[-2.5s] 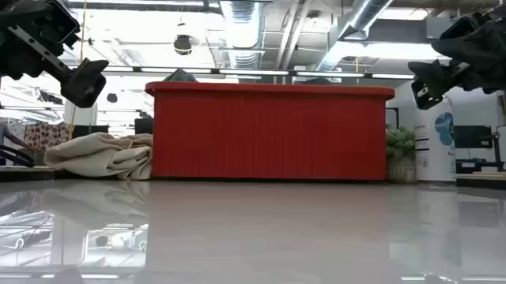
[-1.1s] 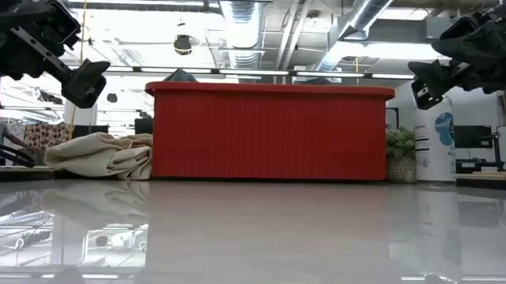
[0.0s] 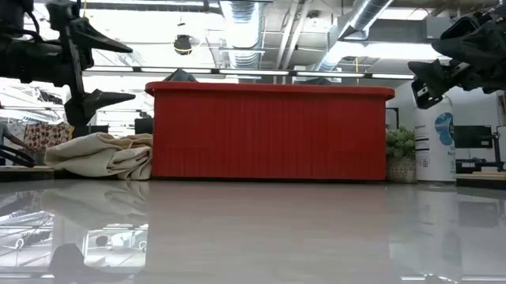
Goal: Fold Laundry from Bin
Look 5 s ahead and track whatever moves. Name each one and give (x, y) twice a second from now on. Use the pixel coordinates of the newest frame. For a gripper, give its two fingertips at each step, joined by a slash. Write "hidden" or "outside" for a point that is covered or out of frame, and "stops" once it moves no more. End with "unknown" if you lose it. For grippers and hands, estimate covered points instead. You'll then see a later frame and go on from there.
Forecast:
white towel: hidden hidden hidden hidden hidden hidden hidden hidden hidden (288, 63) (281, 29)
robot's left gripper: (135, 95)/(132, 53) (135, 99)/(137, 58) (138, 80)/(135, 37) outside outside outside outside (172, 2)/outside (180, 19)/outside stops
robot's right gripper: (429, 50)/(406, 70) (426, 46)/(405, 68) (407, 53)/(395, 78) outside/(397, 17) outside (312, 9)/(321, 12) (294, 90)/(305, 92) (296, 131)/(309, 131) (301, 123)/(302, 122) (285, 8)/(286, 8) outside

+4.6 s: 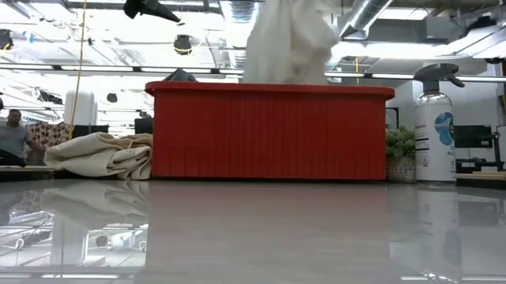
white towel: (288, 63) (289, 25) (281, 53) (241, 114) (202, 175) stops
robot's left gripper: (181, 19)/outside (180, 20)/outside (184, 18)/outside (190, 12)/outside (223, 30)/outside (221, 55)/(221, 50) (215, 58)/(215, 58) (212, 14)/(212, 14) (208, 5)/(208, 5) (214, 50)/(214, 50) (210, 79)/(210, 79)
robot's right gripper: outside outside outside outside (296, 1)/(292, 14) (301, 26)/(301, 27) (311, 70)/(311, 70) (321, 50)/(321, 50) (317, 53)/(317, 53) (307, 88)/(307, 88) (303, 111)/(303, 111)

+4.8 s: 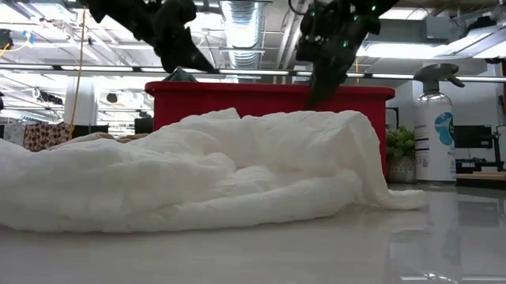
robot's left gripper: (212, 70)/(212, 70) (208, 93)/(208, 93) (203, 103)/(203, 103) (204, 98)/(204, 98) (227, 40)/(229, 37) outside outside outside outside outside outside
robot's right gripper: (306, 108)/(306, 108) (297, 107)/(297, 107) (299, 109)/(299, 109) (301, 107)/(301, 108) (302, 56)/(302, 58) outside outside outside outside outside outside

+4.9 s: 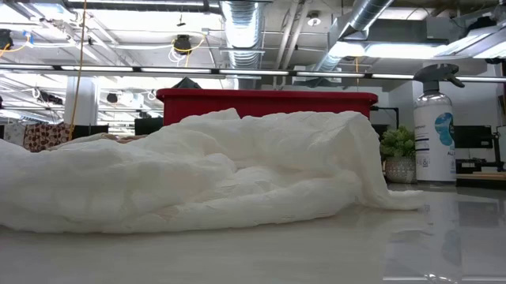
robot's left gripper: outside outside outside (193, 8)/outside (171, 46)/(171, 30) (168, 68)/(165, 45) (170, 99)/(161, 80) (175, 120)/(161, 109) (153, 146)/(139, 139) (158, 136)/(149, 138) (156, 154)/(148, 149)
robot's right gripper: outside outside outside/(341, 9) (311, 24)/(306, 49) (290, 92)/(290, 110) (284, 126)/(285, 142) (283, 118)/(279, 140) (267, 115)/(272, 134) (253, 158)/(262, 170) (252, 175)/(261, 185) (252, 176)/(261, 185)

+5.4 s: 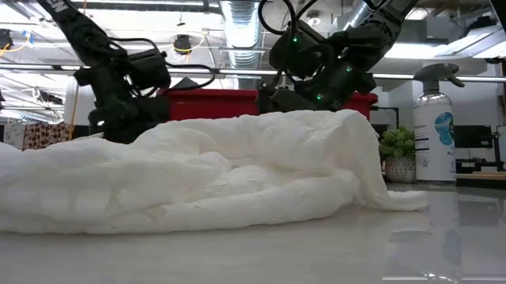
white towel: (202, 176) (186, 169) (204, 130) (230, 95) (238, 110) (241, 138) (253, 142) (245, 150) stops
robot's left gripper: (149, 176)/(144, 173) (160, 122)/(160, 121) (164, 60)/(164, 60) (176, 10)/(176, 10) outside outside outside outside outside outside outside
robot's right gripper: (253, 176)/(261, 186) (246, 144)/(246, 145) (264, 55)/(264, 55) (316, 7)/(316, 8) outside outside outside outside (216, 9)/(211, 27) (138, 16)/(132, 30) (62, 48)/(63, 52)

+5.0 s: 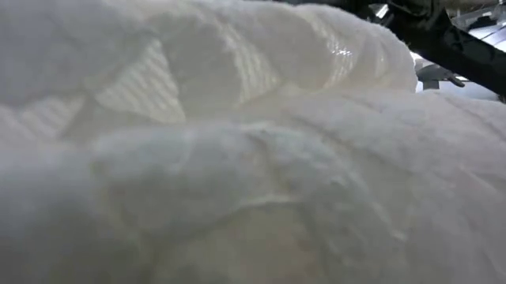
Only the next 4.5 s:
white towel: (245, 150) (245, 150) (245, 150) (226, 145) (169, 120) (244, 96) (270, 97) (283, 104) (384, 102) (362, 109)
robot's right gripper: (62, 48)/(63, 52) (38, 85)/(41, 84) (50, 119)/(50, 119) (153, 84)/(153, 84) (242, 24)/(242, 24) outside outside outside outside outside

